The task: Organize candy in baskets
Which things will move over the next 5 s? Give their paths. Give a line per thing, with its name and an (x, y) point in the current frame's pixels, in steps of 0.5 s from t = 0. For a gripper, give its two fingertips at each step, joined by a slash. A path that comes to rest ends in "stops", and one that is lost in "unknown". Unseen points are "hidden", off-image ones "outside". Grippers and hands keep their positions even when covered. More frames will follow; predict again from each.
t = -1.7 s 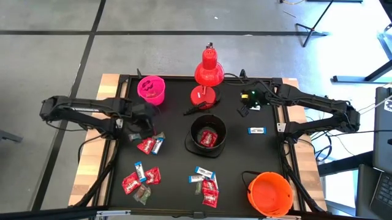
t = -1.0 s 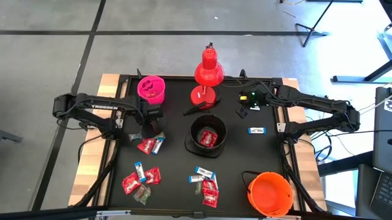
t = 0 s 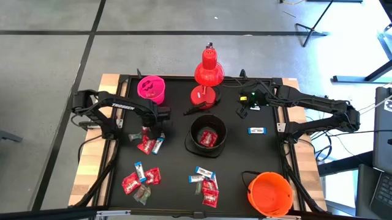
red candy packet: (148, 130) hidden (170, 110) (195, 117) (209, 121) (209, 123) (207, 131) stops
left gripper: (149, 134)/(150, 126) (151, 130)/(152, 127) (165, 116)/(165, 113) (192, 117)/(193, 115) (205, 120)/(206, 118) (205, 123)/(206, 120) (205, 130)/(207, 114) (202, 129)/(203, 114) (199, 128)/(201, 113) stops
right gripper: (242, 118)/(238, 111) (242, 118)/(238, 111) (242, 118)/(238, 112) (243, 119)/(238, 112) (249, 119)/(244, 112) (258, 123)/(252, 116) (258, 130)/(252, 122) (257, 140)/(253, 131) (251, 141)/(251, 131) (251, 139)/(252, 131) (254, 136)/(253, 128)

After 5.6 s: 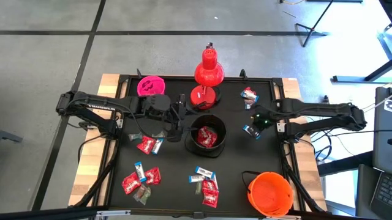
blue and white candy bar: (252, 132) (252, 132) (252, 132) (252, 132) (255, 130) (256, 140) (261, 161) (274, 184) (269, 191) (262, 193) (262, 193)
right gripper: (257, 132)/(255, 124) (249, 140)/(252, 130) (247, 139)/(252, 130) (250, 134)/(252, 131) (254, 132)/(257, 129) (257, 143)/(260, 140) (263, 164)/(265, 161) (276, 186)/(278, 184) (274, 190)/(272, 186) (269, 185)/(262, 180) (268, 162)/(261, 155)

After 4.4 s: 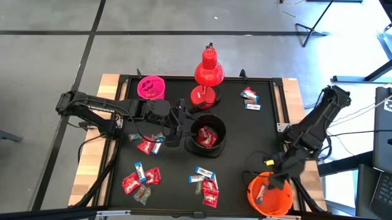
blue and white candy bar: (262, 193) (262, 193) (262, 193) (262, 194) (260, 190) (251, 176) (248, 169) stops
orange bucket: (270, 194) (270, 194) (270, 194) (270, 194) (269, 190) (260, 176) (255, 169) stops
left gripper: (195, 134)/(198, 119) (195, 134)/(198, 119) (195, 133)/(198, 117) (196, 131)/(198, 116) (197, 131)/(199, 116) (197, 131)/(199, 116) (197, 132)/(199, 117) (196, 134)/(199, 120) (194, 133)/(196, 118) (190, 123)/(191, 108) (186, 114)/(185, 98)
right gripper: (269, 190)/(263, 185) (269, 167)/(261, 160) (271, 164)/(263, 157) (273, 182)/(267, 178) (270, 182)/(267, 180) (261, 171)/(258, 169) (260, 165)/(255, 159) (262, 153)/(256, 144) (257, 131)/(254, 121) (253, 117)/(250, 107) (249, 104)/(247, 93)

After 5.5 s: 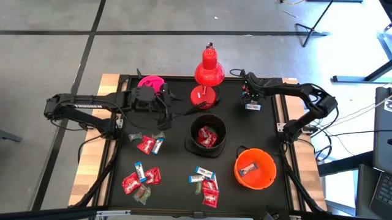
blue and white candy bar: (252, 107) (252, 108) (252, 109) (252, 109) (252, 109) (253, 110) (254, 110) (255, 111) (256, 108) (260, 116) (256, 123)
blue and white candy bar: (249, 97) (250, 97) (245, 101) (242, 104) (240, 107) stops
right gripper: (248, 105)/(247, 94) (248, 101)/(247, 96) (250, 101)/(249, 94) (250, 107)/(249, 98) (250, 114)/(249, 103) (251, 113)/(250, 105) (251, 113)/(252, 107) (252, 112)/(253, 108) (256, 110)/(257, 107) (262, 119)/(263, 116) (259, 127)/(259, 125)

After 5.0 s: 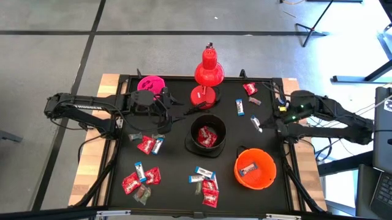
blue and white candy bar: (256, 123) (253, 146) (250, 164) (246, 174) stops
small candy in clear wrapper: (255, 101) (255, 101) (255, 101) (255, 101) (255, 101) hidden hidden hidden hidden (250, 102) (246, 101)
left gripper: (185, 118)/(184, 104) (185, 118)/(184, 104) (185, 117)/(184, 103) (185, 117)/(184, 103) (185, 117)/(184, 103) (185, 118)/(184, 103) (185, 118)/(184, 104) (185, 118)/(184, 104) (185, 119)/(184, 105) (187, 120)/(186, 105) (196, 120)/(196, 106)
right gripper: (259, 127)/(259, 125) (257, 148)/(258, 145) (255, 165)/(254, 161) (258, 152)/(250, 144) (254, 125)/(248, 116) (252, 115)/(249, 106) (250, 110)/(251, 101) (251, 106)/(252, 100) (252, 105)/(252, 102) (251, 105)/(251, 102) (249, 105)/(248, 102)

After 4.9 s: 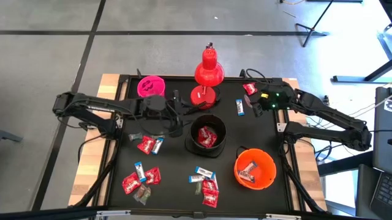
small candy in clear wrapper: (247, 101) (242, 101) (238, 116) (235, 126) (233, 128) (233, 128) (233, 128) (234, 127) (236, 126) stops
left gripper: (194, 121)/(194, 106) (205, 117)/(205, 103) (217, 113)/(216, 100) (222, 114)/(221, 101) (217, 118)/(217, 105) (213, 121)/(213, 108) stops
right gripper: (250, 105)/(249, 102) (245, 105)/(244, 102) (244, 105)/(243, 101) (245, 113)/(243, 106) (243, 125)/(240, 117) (238, 133)/(237, 124) (236, 132)/(237, 124) (237, 131)/(238, 126) (238, 129)/(239, 125) stops

